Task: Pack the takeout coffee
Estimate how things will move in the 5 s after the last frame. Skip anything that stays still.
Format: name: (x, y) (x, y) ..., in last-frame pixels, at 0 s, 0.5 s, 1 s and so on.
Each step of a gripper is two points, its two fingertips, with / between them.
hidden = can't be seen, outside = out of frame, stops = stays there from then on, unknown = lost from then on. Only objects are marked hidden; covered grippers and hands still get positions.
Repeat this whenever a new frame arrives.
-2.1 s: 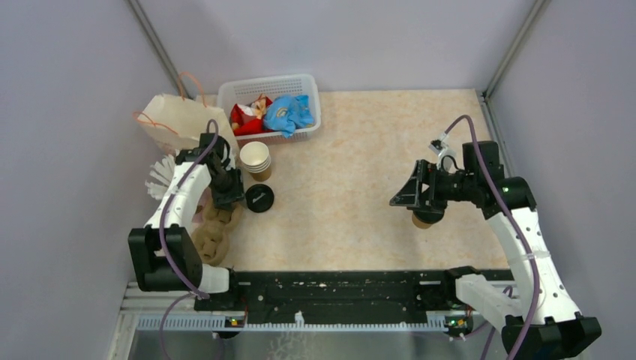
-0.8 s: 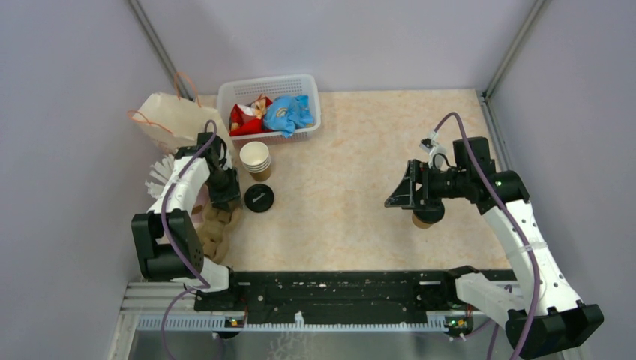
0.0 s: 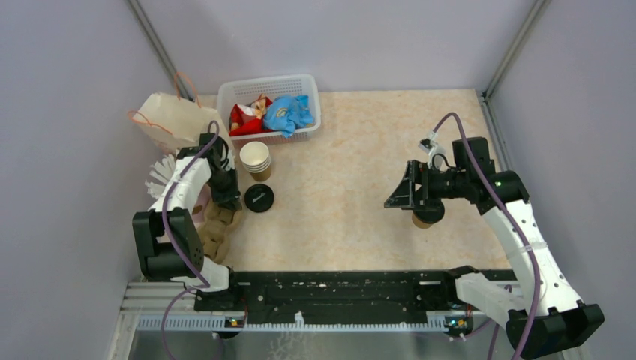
robot's left gripper: (236, 208)/(241, 207) (232, 199)/(244, 195) (228, 199)/(236, 193) (231, 195)/(237, 191) (226, 198)/(235, 192) (222, 198)/(230, 193) (224, 196)/(229, 193) (226, 195)/(227, 194) (227, 195)/(227, 195) (225, 190)/(225, 190) (225, 183)/(225, 183)

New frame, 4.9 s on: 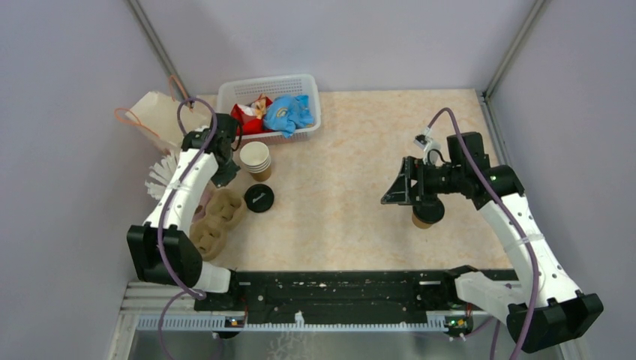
robot's left gripper: (224, 183)/(224, 183) (226, 194)/(236, 188) (226, 196)/(235, 190) (229, 196)/(235, 192) (228, 196)/(232, 193) (225, 194)/(229, 192) (227, 193)/(230, 190) (225, 190)/(234, 184) (229, 195)/(240, 189) stops

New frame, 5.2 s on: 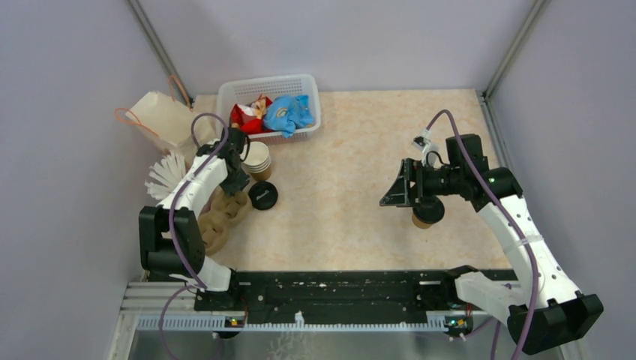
brown pulp cup carrier: (222, 220) (221, 220) (218, 220) (216, 219) (214, 218) (213, 218) (213, 218) (213, 218) (212, 219) (207, 219) (201, 217)
brown pulp cup carrier: (223, 223) (222, 223) (220, 224) (218, 223) (216, 222) (215, 222) (215, 223) (215, 223) (214, 224) (210, 226) (209, 226)
robot's left gripper: (232, 193)/(239, 188) (235, 193)/(239, 189) (233, 194)/(237, 191) (231, 190)/(234, 187) (230, 190)/(233, 188) (230, 191)/(232, 189) (231, 192)/(233, 191) (232, 193)/(233, 192) (226, 192)/(234, 188) (210, 161)/(236, 146) (203, 139)/(231, 126)
robot's right gripper: (380, 202)/(395, 204) (380, 202)/(395, 204) (380, 202)/(395, 204) (374, 197)/(387, 200) (305, 204)/(319, 206) (259, 199)/(267, 200) (240, 208)/(245, 208) (237, 206)/(242, 206) (237, 204)/(237, 204) (236, 204)/(236, 204) (227, 190)/(227, 190)

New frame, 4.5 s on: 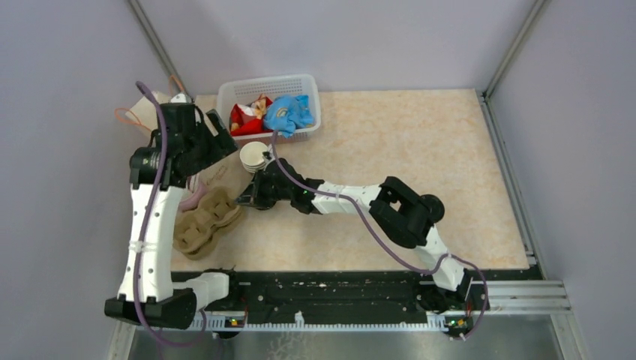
brown pulp cup carrier: (207, 219) (200, 216) (203, 220) (202, 217) (200, 217) (199, 217) (288, 181) (355, 178) (371, 160) (375, 157) (371, 164)
robot's left gripper: (210, 158)/(236, 143) (203, 138)/(231, 126) (207, 143)/(235, 131) (214, 148)/(242, 137) (216, 153)/(243, 141) (218, 153)/(245, 142) (196, 132)/(227, 119) (182, 111)/(213, 98) (169, 74)/(177, 71) (147, 36)/(167, 31) (151, 82)/(181, 68)
robot's right gripper: (236, 203)/(236, 203) (226, 191)/(226, 191) (232, 203)/(232, 203) (230, 200)/(230, 200) (234, 206)/(234, 206) (227, 199)/(227, 199) (322, 159)/(322, 159) (388, 159)/(388, 159) (404, 141)/(404, 141) (407, 138)/(407, 138) (402, 145)/(402, 145)

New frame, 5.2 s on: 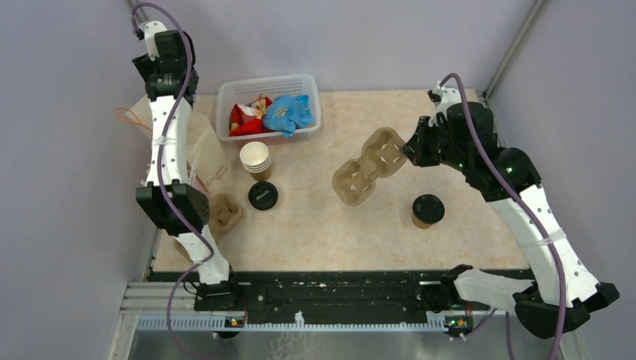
paper bag with orange handles: (179, 136) (181, 134) (168, 93) (229, 48) (286, 68) (316, 119) (356, 184) (369, 194) (369, 200) stops
brown pulp cup carrier: (370, 166) (371, 160) (373, 157) (388, 142) (417, 143) (448, 156) (459, 168) (473, 165) (461, 164) (437, 169) (431, 160)
robot's left gripper: (154, 86)/(178, 74) (171, 84)/(171, 84) (160, 52)/(160, 52) outside (284, 0)/(284, 0) (346, 70)/(346, 70) (379, 147)/(379, 147) (383, 159)/(383, 159) (374, 175)/(375, 177) (352, 162)/(376, 182) (303, 172)/(328, 172)
robot's right gripper: (403, 148)/(403, 148) (405, 139)/(405, 139) (406, 137)/(406, 137) (415, 128)/(415, 128) (484, 123)/(484, 123) (512, 154)/(512, 154) (508, 168)/(508, 168) (528, 163)/(528, 163) (509, 159)/(509, 159) (483, 161)/(483, 161) (476, 151)/(476, 151)

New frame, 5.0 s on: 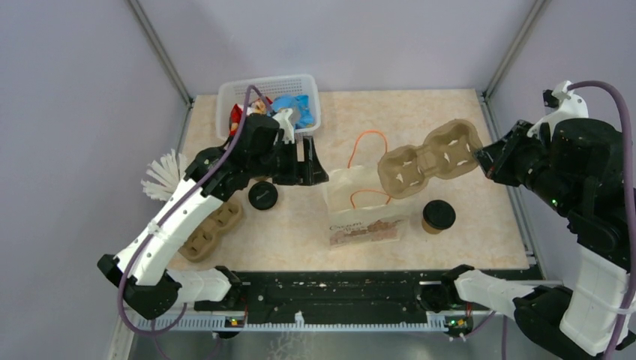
paper bag with orange handles: (369, 203) (369, 203) (369, 203) (369, 203) (366, 202) (362, 203) (359, 203) (359, 203) (359, 203) (357, 175) (344, 170)
brown pulp cup carrier: (430, 159) (402, 171) (386, 176) (371, 183) (366, 189) (361, 192) (358, 194) (357, 207) (357, 214) (354, 188) (341, 181)
robot's left gripper: (304, 176)/(328, 177) (318, 190)/(328, 189) (324, 195)/(330, 194) (323, 193)/(329, 192) (324, 193)/(329, 192) (324, 194)/(329, 192) (323, 193)/(328, 192) (316, 195)/(327, 192) (315, 192)/(325, 190) (320, 161)/(320, 161) (303, 152)/(312, 151)
robot's right gripper: (476, 150)/(476, 150) (444, 159)/(444, 159) (415, 164)/(415, 164) (404, 172)/(404, 172) (398, 182)/(398, 182) (391, 185)/(391, 185) (389, 186)/(389, 186) (390, 179)/(413, 184) (384, 174)/(404, 171) (387, 155)/(387, 155) (379, 150)/(387, 148)

